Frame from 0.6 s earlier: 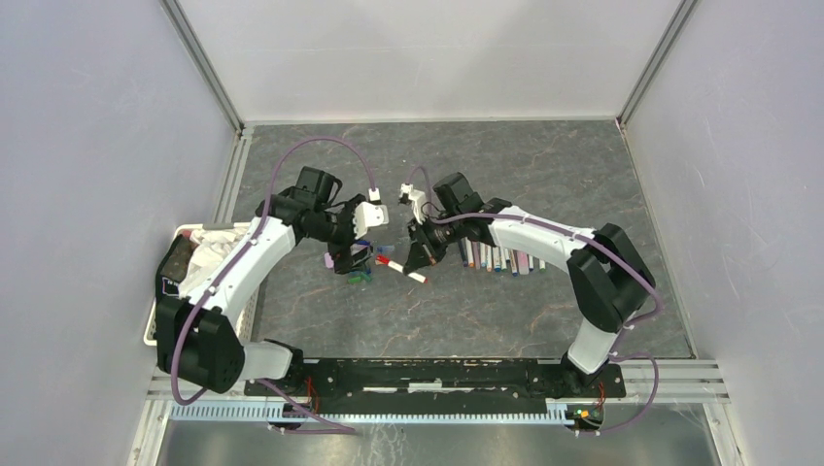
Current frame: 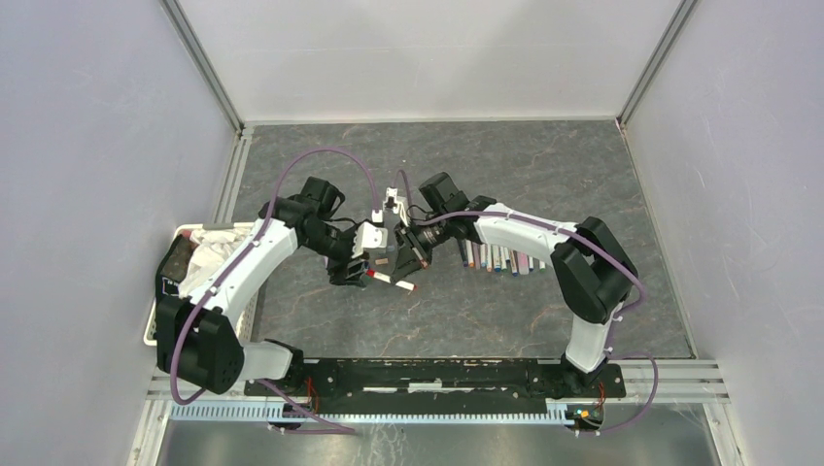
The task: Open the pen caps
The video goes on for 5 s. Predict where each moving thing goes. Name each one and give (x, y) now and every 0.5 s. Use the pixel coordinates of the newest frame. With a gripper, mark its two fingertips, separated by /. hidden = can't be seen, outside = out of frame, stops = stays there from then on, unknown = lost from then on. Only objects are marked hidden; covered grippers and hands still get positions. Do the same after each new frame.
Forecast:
white marker with red end: (393, 281) (393, 279) (392, 277) (390, 274) (388, 271) (388, 270) (406, 272) (450, 255) (483, 235) stops
red pen cap: (371, 273) (370, 273) (369, 273) hidden hidden hidden hidden hidden hidden (389, 233) (404, 230)
robot's left gripper: (369, 259)/(366, 285) (369, 280)/(369, 280) (367, 275)/(367, 276) (369, 267)/(367, 279) (366, 266)/(364, 277) (364, 266)/(363, 269) (347, 258)/(346, 262) (351, 246)/(350, 249) (369, 242)/(372, 249) (363, 222)/(379, 247) (336, 172)/(363, 197)
robot's right gripper: (392, 279)/(392, 279) (387, 279)/(389, 275) (381, 281)/(381, 281) (375, 274)/(375, 274) (378, 273)/(378, 273) (379, 272)/(379, 272) (397, 285)/(397, 285) (448, 241)/(448, 241) (487, 237)/(487, 237) (481, 233)/(489, 232) (478, 222)/(501, 221)

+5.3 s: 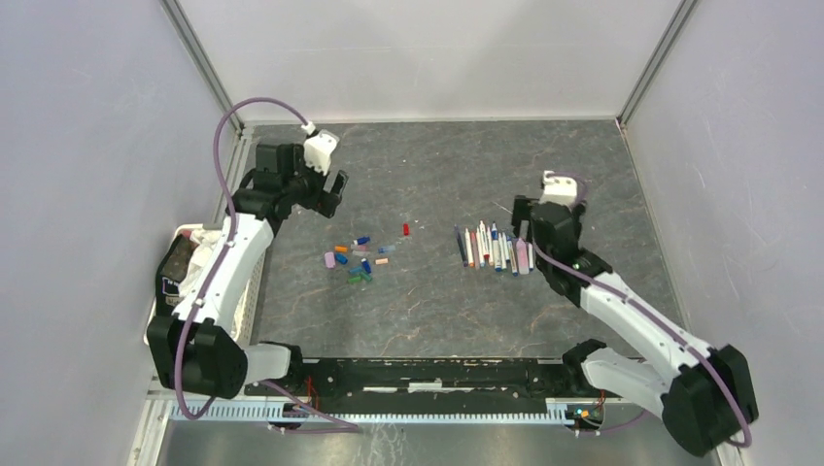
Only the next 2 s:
robot's left gripper: (308, 180)/(340, 198) (291, 206)/(324, 212) (294, 199)/(326, 203) (299, 223)/(330, 228) (301, 219)/(333, 224)
robot's right gripper: (521, 215)/(559, 217) (577, 240)/(614, 250) (578, 239)/(614, 251) (568, 220)/(607, 229) (569, 224)/(607, 230)

